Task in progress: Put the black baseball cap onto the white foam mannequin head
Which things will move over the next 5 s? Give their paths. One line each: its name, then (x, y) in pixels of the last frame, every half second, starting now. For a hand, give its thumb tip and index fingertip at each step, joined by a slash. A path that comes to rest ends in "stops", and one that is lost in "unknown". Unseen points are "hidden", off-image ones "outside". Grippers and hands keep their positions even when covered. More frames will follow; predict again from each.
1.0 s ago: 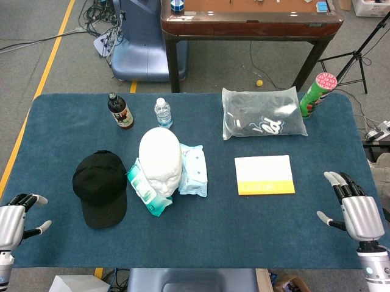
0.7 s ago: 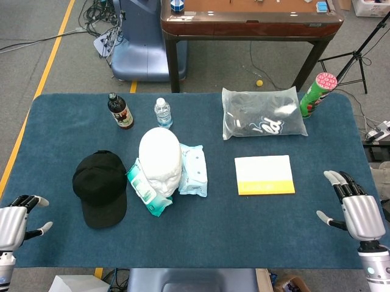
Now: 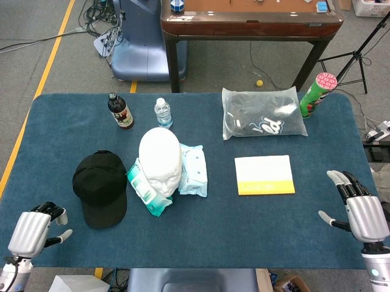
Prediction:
black baseball cap: (101, 188) (101, 188) (101, 188) (101, 188) (101, 188) (101, 188) (101, 182) (101, 177) (102, 173) (102, 171) (100, 167)
left robot hand: (72, 231)/(63, 223) (88, 235)/(82, 229) (99, 234)/(93, 228) (100, 232)/(96, 225) (101, 231)/(96, 223) (101, 230)/(97, 221) (98, 222)/(96, 210) (100, 215)/(97, 203) (100, 208)/(98, 201) (98, 205)/(97, 200) (93, 200)/(92, 195)

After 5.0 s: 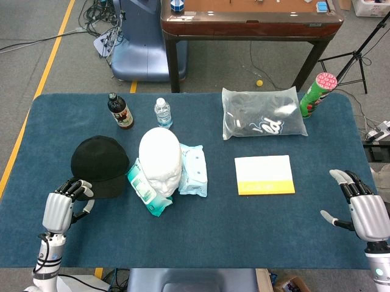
black baseball cap: (100, 167) (94, 164) (93, 161) (93, 145) (110, 128) (140, 122) (158, 132) (157, 154) (158, 165) (160, 162) (160, 162)
left robot hand: (93, 200)/(92, 195) (84, 192)/(82, 188) (79, 186)/(77, 181) (78, 170)/(76, 165) (94, 151)/(92, 147) (122, 144)/(121, 139) (138, 157)/(137, 152) (137, 185)/(136, 180) (137, 203)/(137, 193) (138, 205)/(140, 181) (113, 206)/(115, 175)

